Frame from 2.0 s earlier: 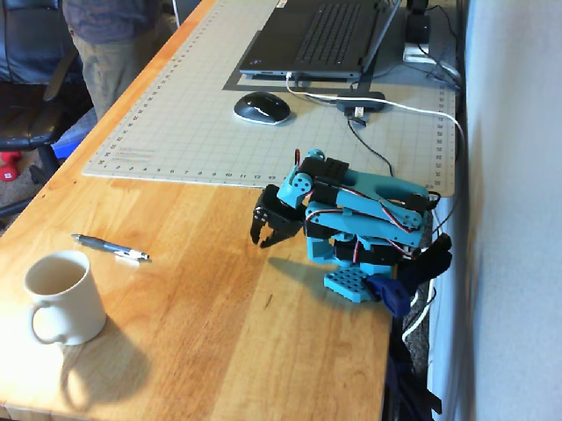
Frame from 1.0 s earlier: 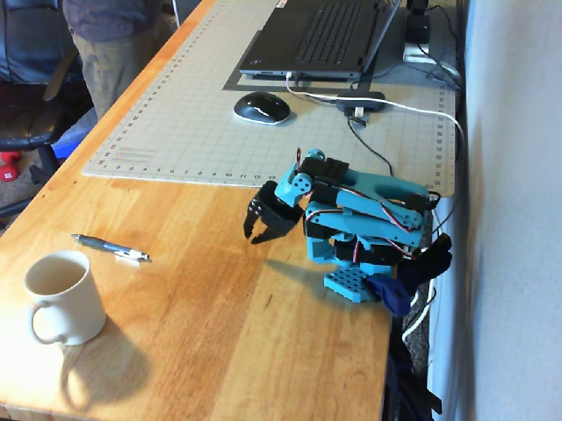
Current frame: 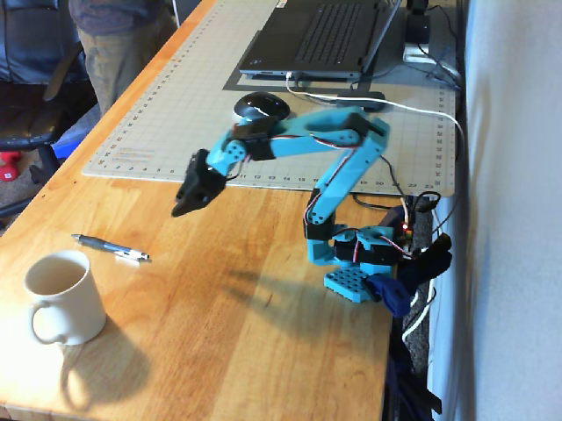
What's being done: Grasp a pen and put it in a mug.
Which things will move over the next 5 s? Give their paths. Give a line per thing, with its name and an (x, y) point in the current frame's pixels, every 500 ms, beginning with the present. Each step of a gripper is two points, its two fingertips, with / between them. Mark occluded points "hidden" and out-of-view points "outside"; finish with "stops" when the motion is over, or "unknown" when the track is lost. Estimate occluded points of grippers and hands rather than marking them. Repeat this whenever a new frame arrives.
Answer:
blue and silver pen: (111, 247) (111, 247) (111, 247) (111, 247) (111, 247) (111, 247) (111, 246) (107, 237) (90, 191) (84, 161) (108, 164)
black robot gripper: (175, 209)/(173, 215) (137, 227)/(134, 233) (111, 229)/(107, 238) (105, 228)/(102, 239) (112, 240)/(112, 254) (112, 241)/(112, 255) (114, 246)/(113, 254) (110, 237)/(109, 245) (97, 192)/(96, 199) (97, 152)/(102, 163) (104, 151)/(113, 156)

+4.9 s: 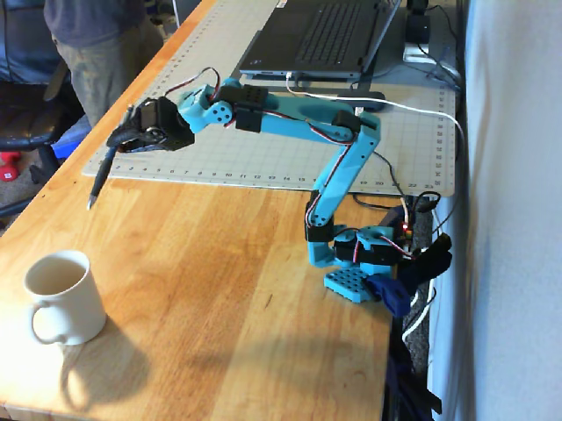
blue and silver pen: (110, 158) (96, 179) (74, 183) (72, 233) (73, 255) (72, 290) stops
black robot gripper: (107, 145)/(116, 151) (90, 170)/(99, 170) (69, 178)/(76, 176) (66, 226)/(72, 221) (65, 240)/(70, 231) (62, 231)/(67, 215) (66, 172)/(75, 170) (118, 188)/(125, 189) (170, 203)/(175, 209) (208, 229)/(215, 235) (240, 247)/(248, 252)

